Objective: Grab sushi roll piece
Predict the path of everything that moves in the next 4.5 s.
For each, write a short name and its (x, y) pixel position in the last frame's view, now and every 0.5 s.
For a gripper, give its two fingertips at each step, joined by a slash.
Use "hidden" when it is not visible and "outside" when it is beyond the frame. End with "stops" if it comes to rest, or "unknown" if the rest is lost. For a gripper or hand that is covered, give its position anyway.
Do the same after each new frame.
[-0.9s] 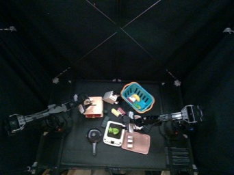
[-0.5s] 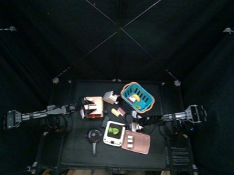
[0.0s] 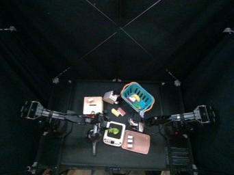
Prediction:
robot's left gripper: (107, 119)/(106, 128) (121, 131)/(120, 139) (128, 134)/(126, 143) (129, 135)/(128, 143) (130, 134)/(129, 142) stops

